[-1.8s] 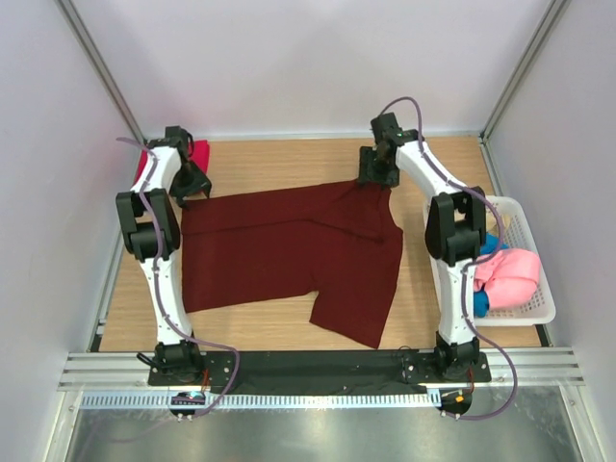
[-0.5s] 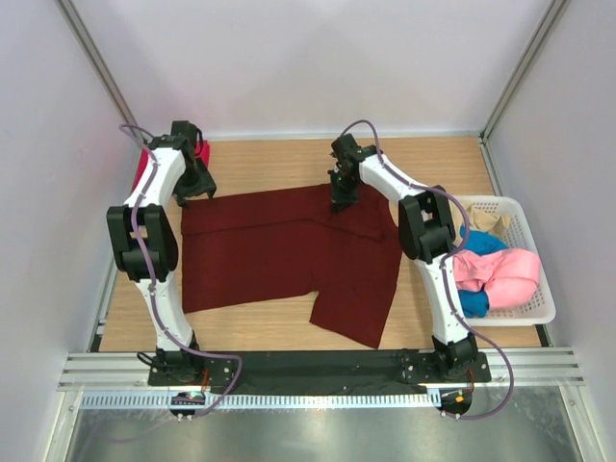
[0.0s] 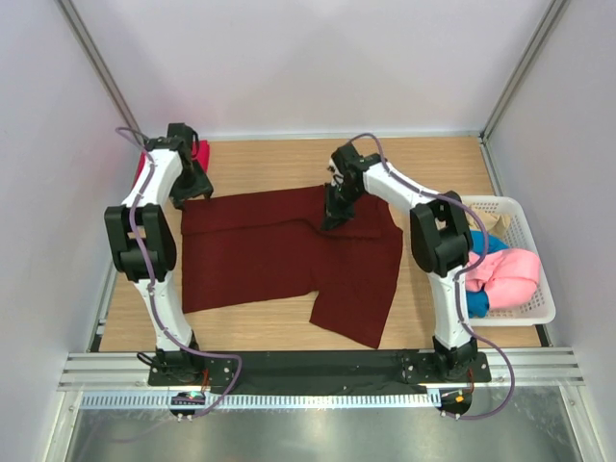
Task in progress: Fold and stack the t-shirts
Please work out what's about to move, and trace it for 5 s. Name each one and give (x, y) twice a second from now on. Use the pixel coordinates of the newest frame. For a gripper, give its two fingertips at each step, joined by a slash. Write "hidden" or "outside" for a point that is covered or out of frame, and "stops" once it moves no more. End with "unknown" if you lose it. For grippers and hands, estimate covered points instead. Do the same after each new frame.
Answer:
robot's left gripper: (187, 210)/(206, 201) (187, 219)/(207, 211) (200, 227)/(214, 219) (195, 235)/(211, 226) (189, 297)/(201, 284) (195, 315)/(204, 302) (198, 307)/(200, 303) (196, 304)/(196, 304) (195, 304)/(195, 304) (195, 304)/(195, 304) (188, 305)/(188, 304)
robot's right gripper: (321, 230)/(323, 231) (336, 222)/(351, 225) (366, 197)/(366, 197) (369, 178)/(387, 180) (345, 240)/(367, 238) (364, 278)/(386, 276) (373, 299)/(394, 301) (381, 324)/(399, 331) (381, 322)/(396, 329) (383, 312)/(394, 316) (390, 292)/(390, 292)

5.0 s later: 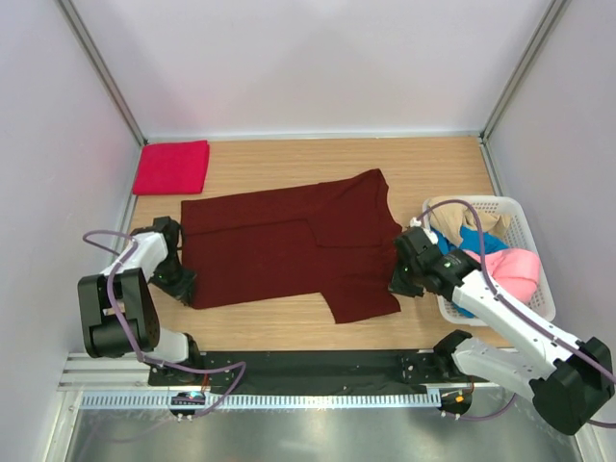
maroon t-shirt: (299, 246) (297, 237) (295, 227) (294, 224) stops
robot's left gripper: (188, 304)/(188, 304) (181, 291)/(182, 291) (180, 276)/(181, 276) (178, 260)/(180, 258) (178, 249)/(180, 247) (180, 243)/(182, 241) (180, 240)/(183, 238) (181, 238)/(183, 236) (174, 236)/(182, 230) (176, 234)/(191, 222) (195, 239)/(207, 231)
robot's right gripper: (390, 289)/(390, 289) (374, 255)/(374, 255) (379, 220)/(379, 220) (372, 198)/(372, 198) (368, 186)/(368, 186) (369, 183)/(369, 183) (366, 183)/(366, 183) (365, 181)/(365, 181) (367, 184)/(367, 184) (361, 176)/(367, 179) (354, 178)/(369, 188)

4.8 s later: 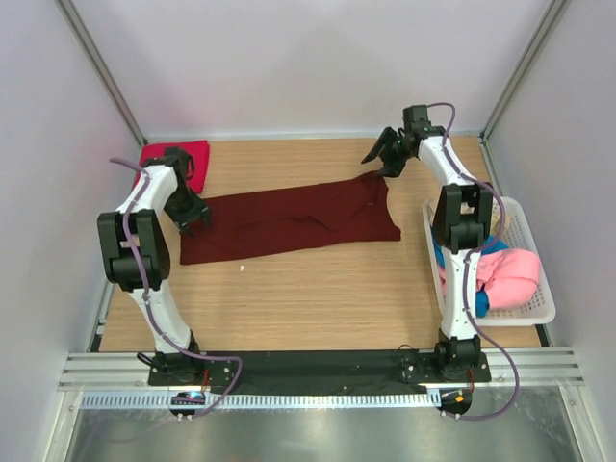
maroon t-shirt: (294, 219) (294, 219) (294, 220) (293, 223) (290, 228) (289, 231) (291, 226) (294, 217) (296, 212) (300, 214) (320, 236)
robot's left gripper: (194, 236)/(206, 227) (192, 245)/(205, 237) (193, 249)/(206, 239) (195, 259)/(209, 248) (212, 288)/(228, 276) (202, 257)/(221, 243) (205, 246)/(224, 234) (207, 237)/(234, 226) (231, 228)/(259, 230) (234, 244)/(261, 245) (277, 293)/(305, 292)
robot's right gripper: (361, 163)/(374, 175) (341, 206)/(352, 212) (335, 185)/(352, 190) (336, 186)/(355, 189) (331, 165)/(352, 167) (344, 153)/(368, 161) (335, 195)/(356, 205) (342, 176)/(366, 181) (346, 157)/(375, 162) (368, 195)/(402, 200) (360, 187)/(391, 192)

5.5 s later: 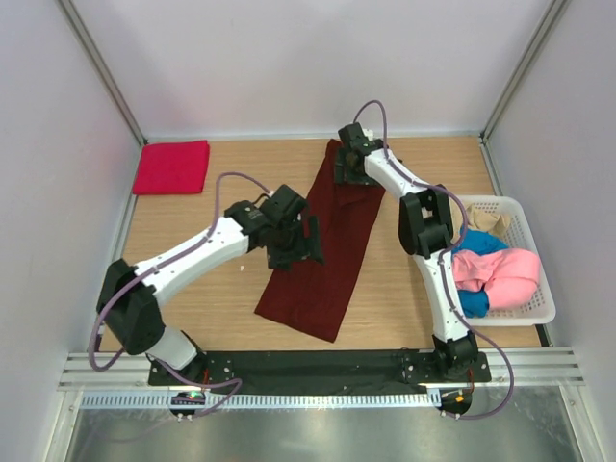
maroon t-shirt: (325, 241) (312, 235) (301, 239) stops
robot's left gripper: (292, 268)/(322, 261) (239, 254)/(267, 241) (238, 289)/(263, 276) (245, 323)/(264, 314) (250, 329)/(265, 322) (254, 329)/(266, 323) (257, 329)/(264, 326) stops
robot's right gripper: (342, 184)/(367, 185) (299, 177)/(323, 174) (311, 175)/(340, 172) (340, 298)/(362, 301) (333, 307)/(350, 312) (330, 316)/(347, 321) (331, 320)/(341, 324) (339, 324)/(339, 324) (342, 326)/(342, 326) (342, 325)/(347, 327) (347, 328)/(347, 328)

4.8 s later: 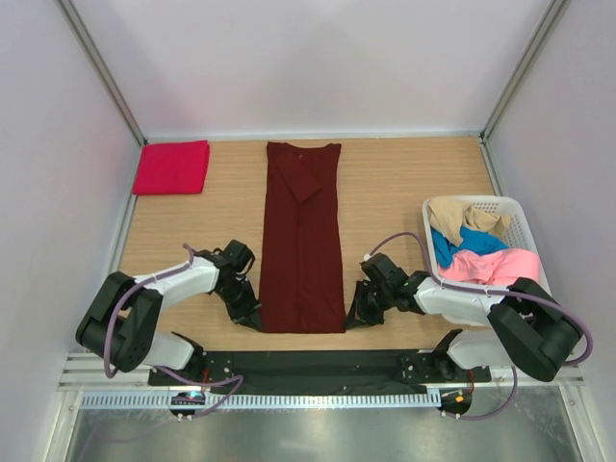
maroon t-shirt: (302, 240) (305, 232) (304, 213) (304, 206) (304, 204) (305, 202) (305, 202) (305, 202) (305, 202) (305, 202) (305, 195)
robot's left gripper: (261, 329)/(261, 328) (262, 305)/(262, 305) (271, 239)/(272, 238) (270, 218)/(270, 218) (267, 217)/(267, 217) (269, 215)/(270, 215) (243, 205)/(262, 195) (250, 244)/(261, 237) (268, 234)/(275, 230) (286, 208)/(291, 205) (288, 203)/(290, 201)
robot's right gripper: (346, 328)/(346, 328) (357, 306)/(357, 306) (348, 241)/(348, 241) (341, 214)/(341, 214) (342, 214)/(342, 214) (341, 207)/(341, 207) (338, 200)/(352, 202) (308, 216)/(311, 216) (314, 204)/(315, 204) (327, 192)/(330, 192) (329, 200)/(329, 200)

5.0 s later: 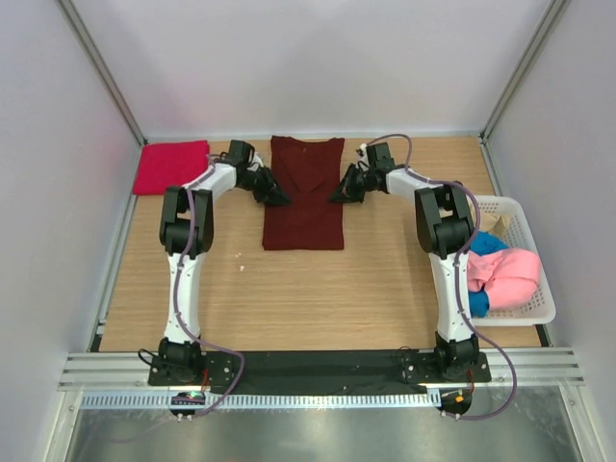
maroon t-shirt: (305, 194) (305, 195) (304, 198) (302, 202) (301, 204) (296, 216) stops
robot's left gripper: (288, 203)/(290, 201) (277, 207)/(288, 197) (291, 237)/(292, 236) (286, 248)/(287, 247) (283, 254)/(285, 253) (274, 272)/(276, 270) (283, 235)/(285, 233) (256, 241)/(274, 230) (242, 292)/(259, 278) (251, 286)/(261, 275) (255, 281)/(262, 273)
robot's right gripper: (330, 200)/(330, 200) (337, 197)/(337, 197) (303, 232)/(303, 232) (336, 244)/(336, 244) (320, 248)/(320, 248) (340, 264)/(340, 264) (318, 229)/(318, 229) (336, 237)/(345, 241) (341, 275)/(356, 284) (338, 267)/(349, 276) (332, 266)/(342, 275)

